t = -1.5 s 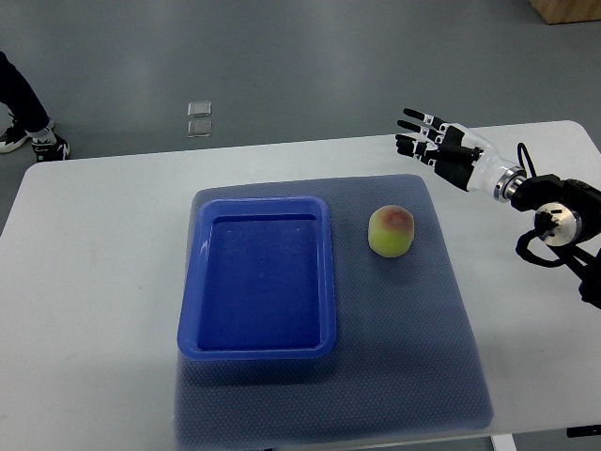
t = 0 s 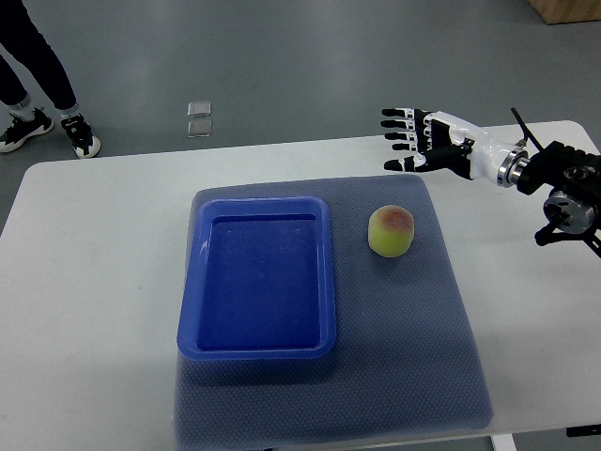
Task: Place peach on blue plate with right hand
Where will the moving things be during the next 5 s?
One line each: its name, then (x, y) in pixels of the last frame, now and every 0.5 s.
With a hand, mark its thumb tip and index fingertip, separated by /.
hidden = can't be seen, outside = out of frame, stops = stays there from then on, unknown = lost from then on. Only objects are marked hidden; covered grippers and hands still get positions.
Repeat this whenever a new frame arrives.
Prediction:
yellow-red peach: (391, 231) (391, 231) (391, 231) (391, 231) (390, 231) (384, 228) (363, 219) (315, 199) (272, 226) (256, 264) (254, 273)
white and black robot hand: (385, 166)/(393, 147) (401, 192)/(385, 139) (410, 215)/(366, 167) (416, 236)/(367, 193) (404, 246)/(358, 205) (398, 247)/(357, 211) (377, 241)/(337, 208) (332, 221)/(286, 189) (291, 247)/(242, 219) (276, 279)/(225, 250) (275, 278)/(215, 241)

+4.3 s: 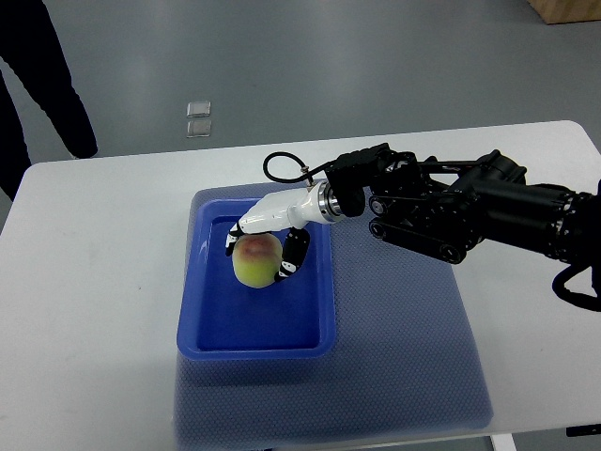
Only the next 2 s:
yellow-red peach: (257, 260) (255, 269) (254, 276) stops
white and black robot hand: (277, 279)/(228, 254) (275, 278)/(219, 245) (271, 271)/(212, 225) (305, 196)/(308, 164) (361, 170)/(359, 165)

